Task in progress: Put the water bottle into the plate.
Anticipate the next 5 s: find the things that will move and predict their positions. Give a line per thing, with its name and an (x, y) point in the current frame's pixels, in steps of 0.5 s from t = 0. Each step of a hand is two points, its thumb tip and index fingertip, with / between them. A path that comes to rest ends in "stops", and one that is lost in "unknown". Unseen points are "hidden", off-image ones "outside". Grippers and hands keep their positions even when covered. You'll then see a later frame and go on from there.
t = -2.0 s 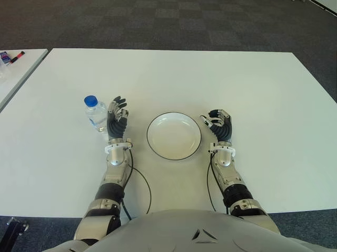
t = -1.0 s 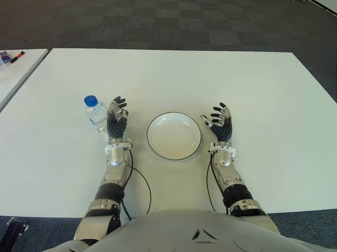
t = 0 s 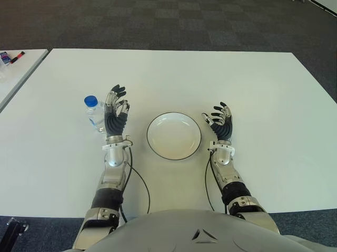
left robot hand: (124, 101)/(118, 85) (120, 98)/(115, 81) (116, 95)/(112, 78) (105, 93)/(106, 73) (93, 97)/(83, 75) (91, 96)/(77, 75) (91, 97)/(77, 77) (93, 97)/(80, 77) (94, 96)/(81, 77) (96, 97)/(84, 77) (118, 103)/(100, 84)

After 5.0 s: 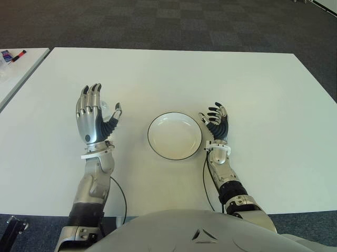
left robot hand: (118, 103)/(100, 84) (122, 105)/(103, 84) (125, 108)/(104, 86) (128, 111)/(107, 87) (124, 107)/(106, 86) (122, 104)/(105, 84) (120, 103)/(104, 84) (119, 102)/(104, 83) (119, 101)/(105, 82) (117, 99)/(101, 81) (97, 96)/(75, 78)

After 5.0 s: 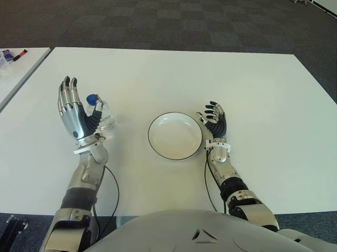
clear water bottle with blue cap: (99, 114) (99, 114) (99, 114) (100, 114) (102, 113) (108, 110) (110, 109) (113, 109) stops
left robot hand: (97, 96)/(75, 78) (94, 95)/(73, 78) (95, 95)/(74, 78) (101, 95)/(80, 80) (108, 94)/(89, 80) (113, 95)/(96, 82) (113, 96)/(97, 82) (115, 96)/(98, 81) (116, 95)/(100, 81) stops

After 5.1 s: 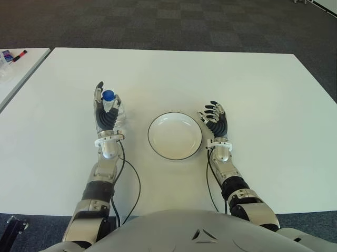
clear water bottle with blue cap: (114, 109) (116, 108) (118, 108) (119, 107) (119, 107) (119, 107) (119, 107) (120, 107) (122, 105) stops
left robot hand: (117, 96)/(102, 82) (124, 98)/(106, 83) (131, 101)/(109, 84) (135, 103)/(111, 85) (134, 103)/(111, 86) (133, 103)/(112, 86) (131, 104)/(112, 89) stops

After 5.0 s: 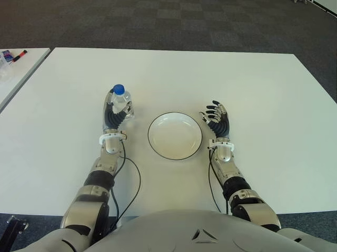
left robot hand: (130, 102)/(114, 89) (130, 101)/(115, 89) (129, 101)/(115, 88) (127, 100)/(114, 88) (124, 100)/(113, 88) (123, 100)/(112, 88) (122, 100)/(112, 88) (121, 100)/(111, 88) stops

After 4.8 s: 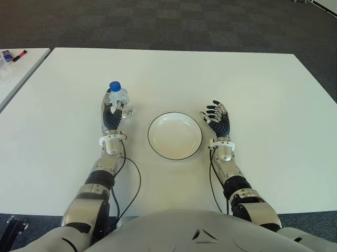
clear water bottle with blue cap: (121, 100) (122, 100) (124, 100) (126, 100) (129, 101) stops
left robot hand: (118, 101)/(111, 89) (119, 101)/(111, 88) (120, 101)/(112, 88) (121, 100)/(114, 87) (121, 100)/(115, 86) (126, 100)/(116, 87) (134, 104)/(117, 88) (138, 107)/(117, 89) (138, 107)/(117, 89) (138, 107)/(117, 89) (139, 104)/(117, 86)

